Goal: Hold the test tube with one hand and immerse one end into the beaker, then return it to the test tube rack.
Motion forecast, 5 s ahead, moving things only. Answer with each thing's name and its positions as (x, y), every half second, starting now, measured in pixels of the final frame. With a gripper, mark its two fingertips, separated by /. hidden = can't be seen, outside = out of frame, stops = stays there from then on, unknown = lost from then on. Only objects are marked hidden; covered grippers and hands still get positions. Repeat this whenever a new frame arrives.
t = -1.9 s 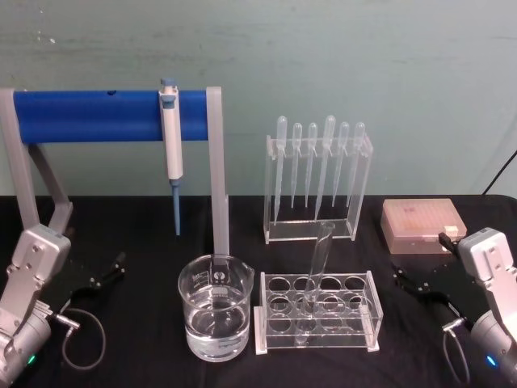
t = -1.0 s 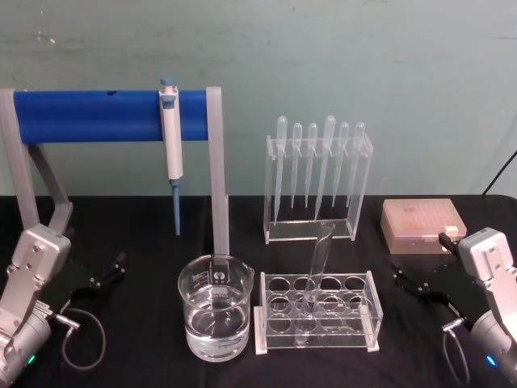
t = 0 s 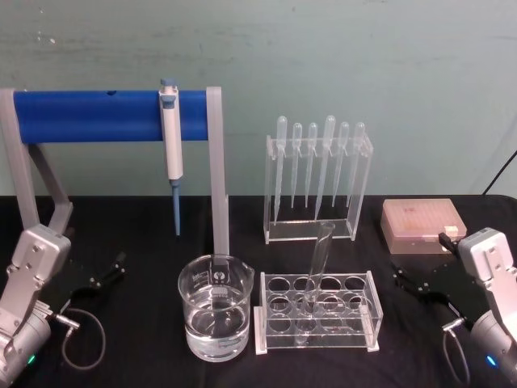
glass test tube: (314, 282) (314, 282) (314, 282) (314, 282) (313, 282) (315, 280) (318, 276) (317, 261) (310, 237) (275, 227) (240, 217)
robot's right gripper: (396, 264)/(440, 239) (413, 281)/(460, 253) (357, 279)/(401, 252) (301, 260)/(340, 243) (283, 239)/(319, 229) (294, 238)/(318, 230) (314, 237)/(323, 234) (307, 226)/(316, 221) (303, 200)/(313, 192) (286, 192)/(296, 184) (224, 177)/(233, 168)

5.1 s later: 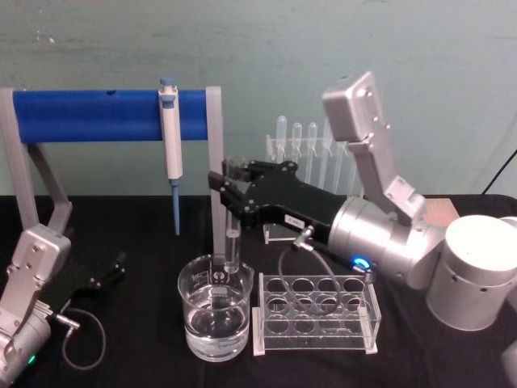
glass test tube: (233, 215) (227, 240) (220, 265) (215, 279) stops
robot's right gripper: (213, 180)/(223, 171) (193, 214)/(203, 205) (197, 246)/(206, 237) stops

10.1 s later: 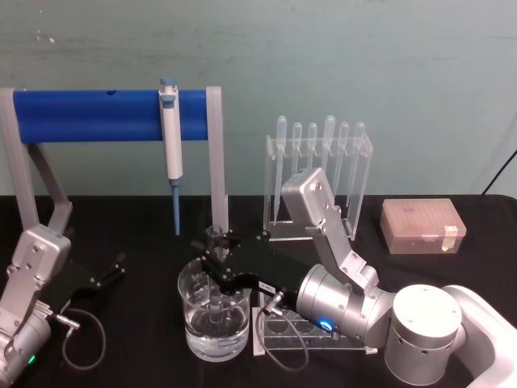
glass test tube: (215, 279) (215, 279) (215, 279) (215, 279) (215, 279) (214, 275) (212, 264) (212, 265) (213, 261) (222, 237) (269, 205)
robot's right gripper: (197, 247)/(206, 238) (197, 247)/(206, 239) (197, 247)/(206, 238) (197, 247)/(206, 238) (197, 247)/(206, 238) (196, 244)/(205, 235) (193, 232)/(202, 223) (193, 233)/(202, 224) (194, 231)/(203, 222) (195, 203)/(205, 193) (261, 162)/(271, 153)

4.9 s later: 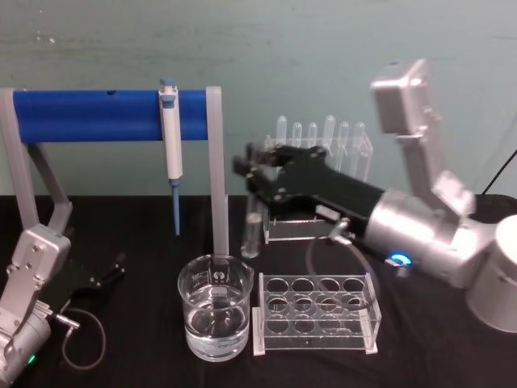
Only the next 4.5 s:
glass test tube: (254, 201) (314, 222) (317, 251) (315, 266) (310, 286) (305, 294) (295, 290) stops
robot's right gripper: (244, 163)/(254, 153) (306, 189)/(316, 180) (303, 218)/(313, 210) (301, 234)/(311, 226) (296, 257)/(305, 248) (289, 257)/(310, 239) (330, 219)/(373, 190) (395, 254)/(443, 230) (417, 270)/(466, 251) (409, 270)/(458, 244)

